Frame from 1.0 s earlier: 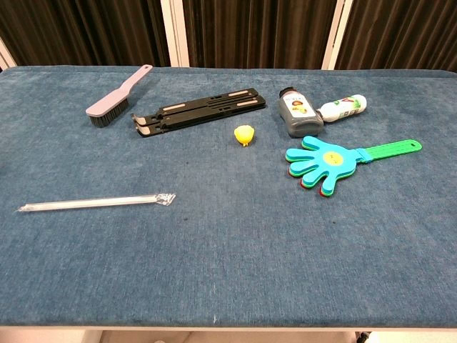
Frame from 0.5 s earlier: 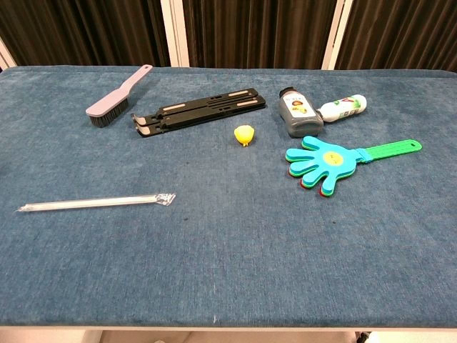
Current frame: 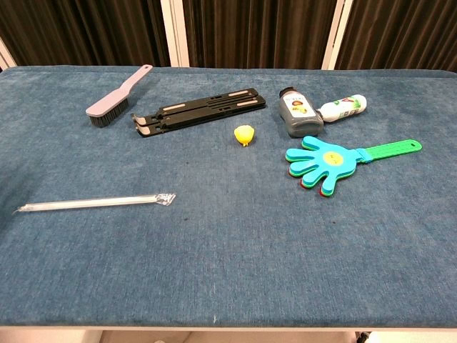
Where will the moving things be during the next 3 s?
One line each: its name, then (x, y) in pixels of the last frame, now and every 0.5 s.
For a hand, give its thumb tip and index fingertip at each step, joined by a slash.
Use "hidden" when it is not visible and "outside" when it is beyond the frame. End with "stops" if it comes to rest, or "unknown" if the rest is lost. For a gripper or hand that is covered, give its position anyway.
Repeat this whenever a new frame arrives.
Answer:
straw in clear plastic wrapper: (97, 203) (97, 203) (97, 203) (97, 203) (96, 202) (85, 179) (64, 109)
left robot hand: outside (38, 189)/(65, 144) (68, 207)/(88, 167) (84, 213)/(97, 186) (91, 211)/(99, 194) (83, 185)/(87, 174) (59, 113)/(64, 104)

